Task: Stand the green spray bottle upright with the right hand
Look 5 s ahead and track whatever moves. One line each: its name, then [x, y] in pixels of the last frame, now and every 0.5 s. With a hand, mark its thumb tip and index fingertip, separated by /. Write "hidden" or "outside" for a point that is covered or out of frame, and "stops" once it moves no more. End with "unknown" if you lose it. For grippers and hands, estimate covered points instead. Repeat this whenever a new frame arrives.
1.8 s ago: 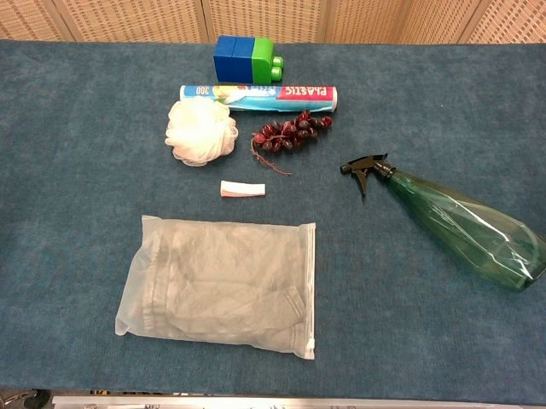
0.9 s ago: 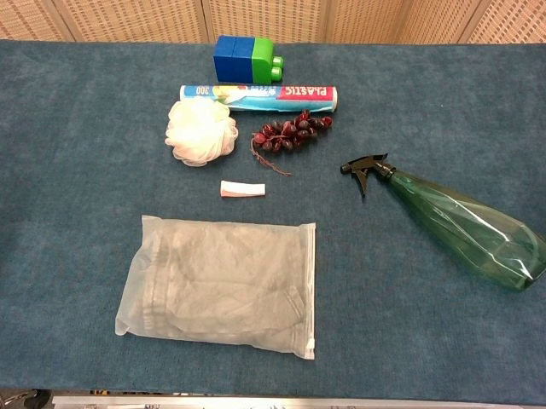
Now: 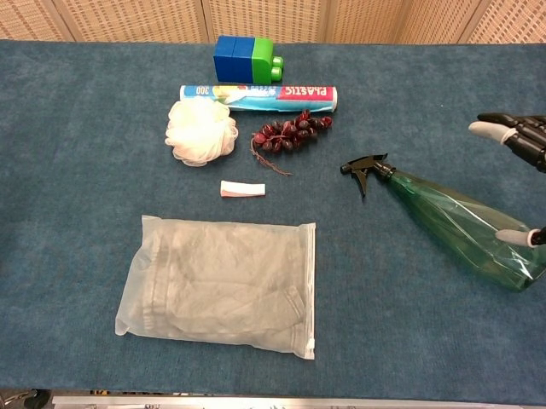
green spray bottle: [462, 224] [462, 224] [462, 224] [467, 216] [474, 204] [477, 201] [474, 204] [473, 204] [478, 199] [482, 194] [482, 193]
right robot hand: [498, 235]/[471, 127] [481, 256]/[437, 159] [472, 266]/[422, 176] [485, 253]/[441, 164] [510, 231]/[471, 140] [529, 216]/[494, 122] [517, 225]/[478, 130] [501, 242]/[456, 153] [526, 232]/[479, 147] [544, 207]/[519, 117] [544, 202]/[524, 109]

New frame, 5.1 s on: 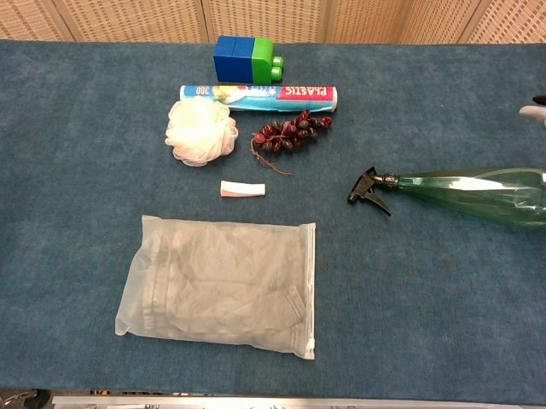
green spray bottle: [482, 193] [482, 193] [481, 188] [481, 188] [481, 188] [481, 188] [481, 188] [480, 189] [477, 188] [461, 177] [435, 146]
right robot hand: [544, 203]/[521, 111] [524, 233]/[483, 144] [544, 200]/[510, 112] [544, 201]/[508, 116] [531, 222]/[483, 140] [485, 224]/[436, 149] [465, 222]/[420, 155] [460, 220]/[425, 167] [455, 216]/[430, 173] [438, 201]/[421, 155] [416, 172]/[421, 106]

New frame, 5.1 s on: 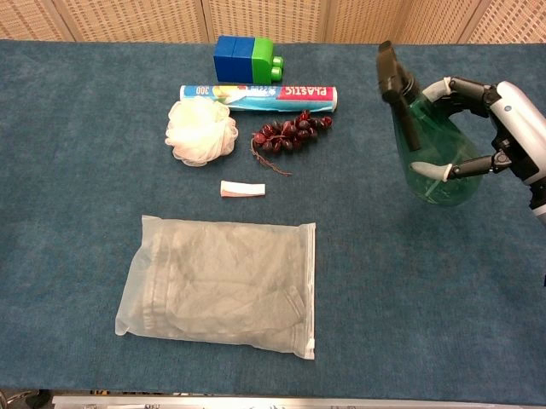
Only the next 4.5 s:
green spray bottle: [430, 140] [464, 124] [474, 127] [476, 135] [479, 147] [487, 152] stops
right robot hand: [412, 166]/[421, 95] [444, 144]/[474, 92] [455, 143]/[485, 98] [457, 149]/[487, 107] [459, 162]/[490, 117] [470, 169]/[497, 112] [481, 168]/[516, 92] [501, 152]/[544, 68] outside outside

